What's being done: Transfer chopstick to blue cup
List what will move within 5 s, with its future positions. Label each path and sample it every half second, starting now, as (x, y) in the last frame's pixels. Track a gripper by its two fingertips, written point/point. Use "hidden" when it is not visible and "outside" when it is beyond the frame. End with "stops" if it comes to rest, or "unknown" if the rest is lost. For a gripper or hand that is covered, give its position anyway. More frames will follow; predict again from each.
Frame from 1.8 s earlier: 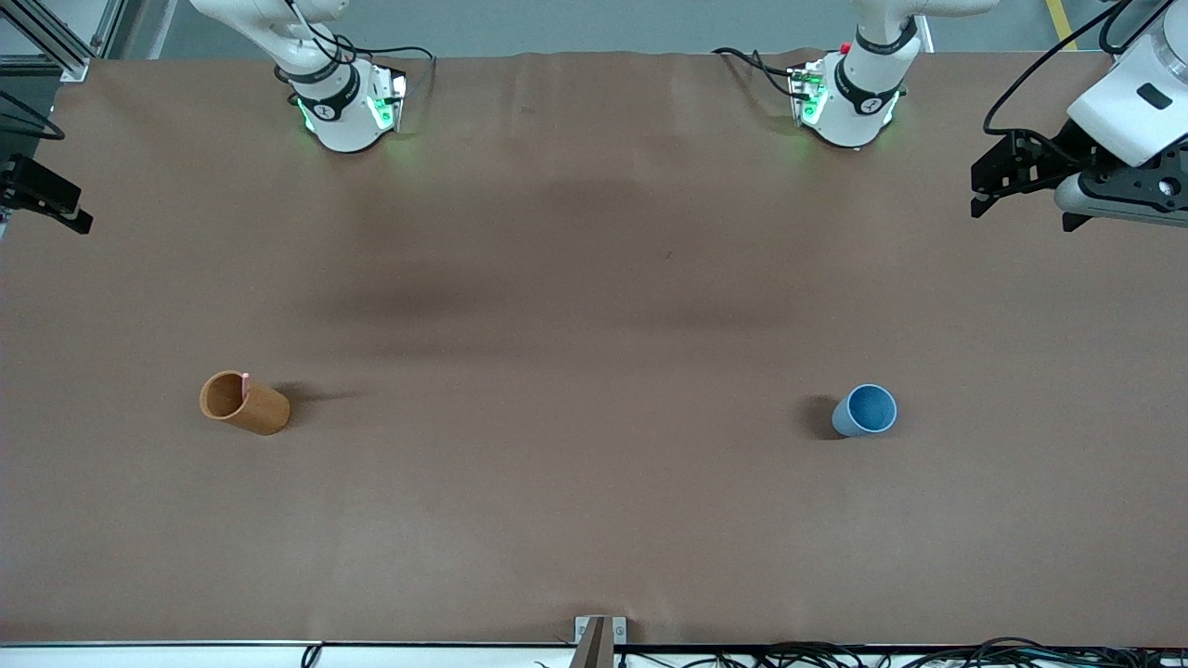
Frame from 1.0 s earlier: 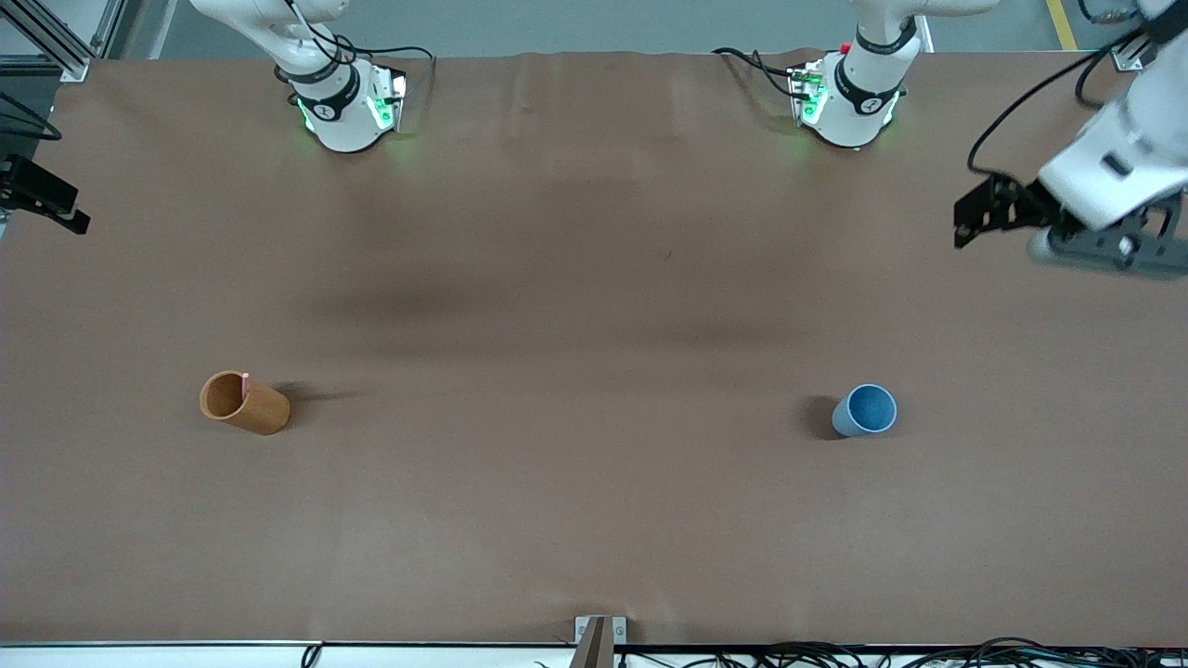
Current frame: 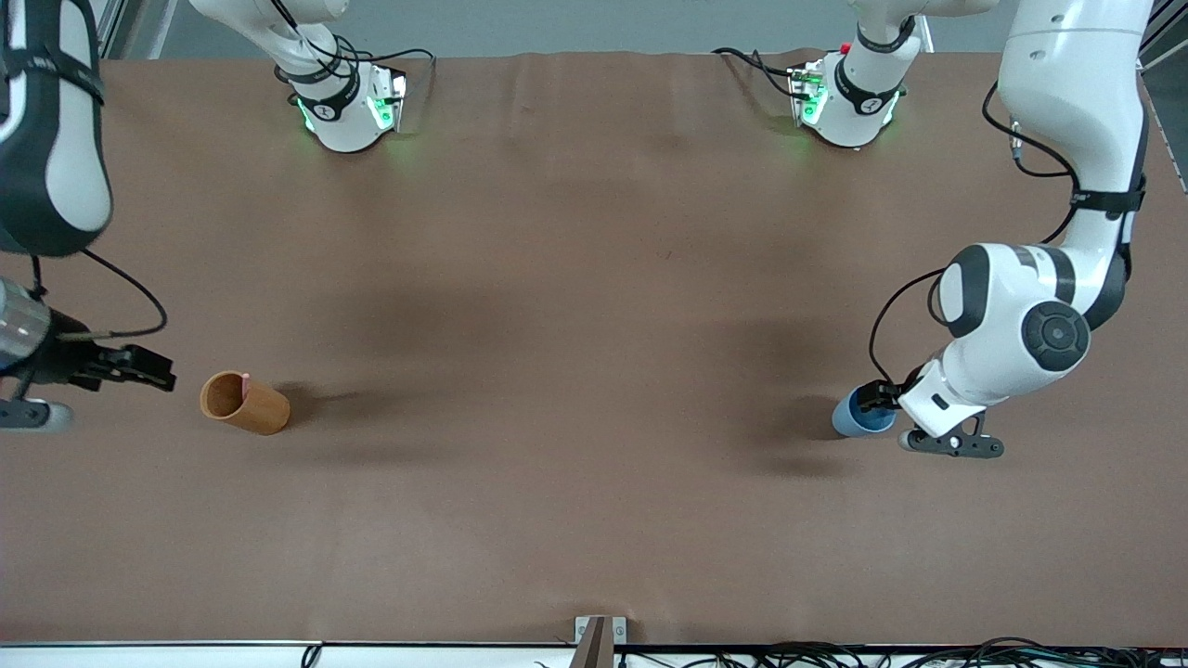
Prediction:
blue cup: (865, 410) (864, 410) (824, 403) (762, 388) (647, 358) (608, 360) stops
pink chopstick: (249, 392) hidden hidden (249, 392) (249, 392) (249, 392) hidden hidden hidden hidden (371, 351)
brown wooden cup: (245, 403) (245, 403) (245, 403) (245, 403) (245, 403) (245, 403) (245, 403) (251, 398) (263, 388) stops
robot's left gripper: (864, 409)/(918, 415) (866, 416)/(892, 418) (885, 426)/(888, 427) (771, 385)/(773, 384) (656, 353)/(658, 352) (624, 358)/(626, 357) (623, 365)/(634, 361) (671, 382)/(724, 368) (839, 348)/(907, 350) (959, 250)/(1040, 262) (970, 209)/(1055, 221)
robot's right gripper: (95, 384)/(164, 385) (186, 404)/(242, 401) (206, 386)/(253, 380) (216, 376)/(244, 371) (216, 383)/(238, 379) (218, 385)/(237, 382) (216, 390)/(234, 387) (222, 397)/(237, 395) (208, 402)/(215, 401) (135, 359)/(143, 358) (261, 334)/(270, 334)

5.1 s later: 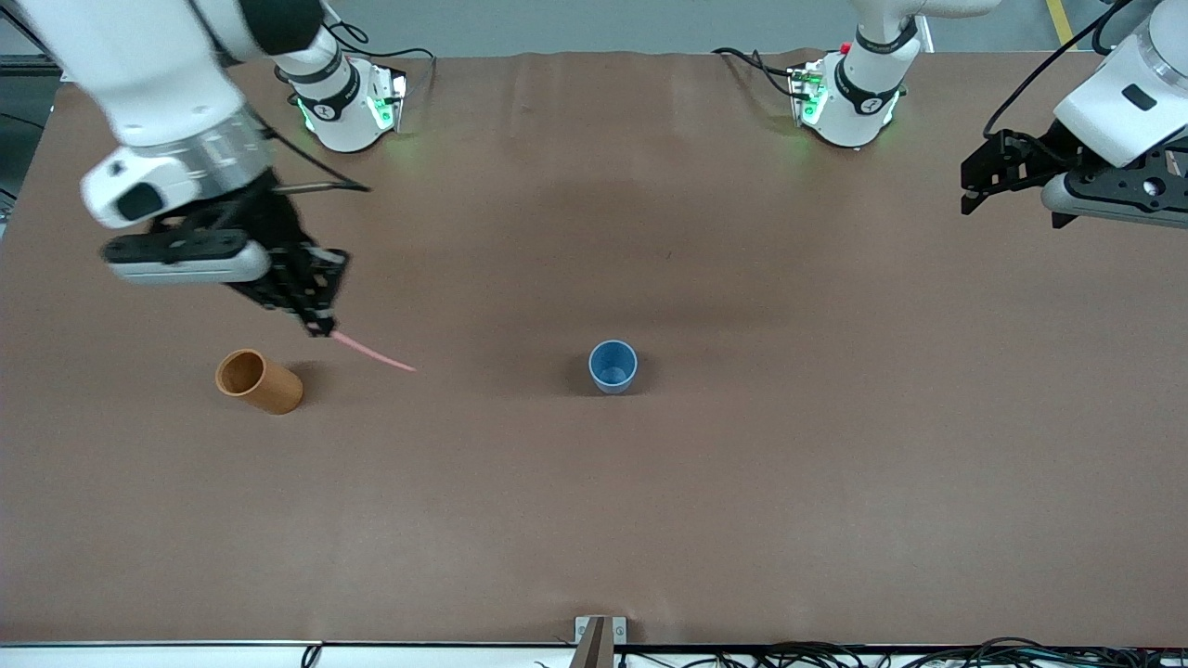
pink chopstick: (371, 351) (553, 362) (594, 355) (596, 360) (597, 365) (594, 366) stops
robot's right gripper: (314, 333)/(322, 333) (516, 344)/(523, 345) (571, 337)/(578, 337) (584, 334)/(591, 335) (590, 345)/(605, 346) (535, 364)/(594, 371) (357, 357)/(425, 376) (127, 319)/(203, 337) (25, 244)/(105, 257) outside/(42, 191) outside/(67, 209)

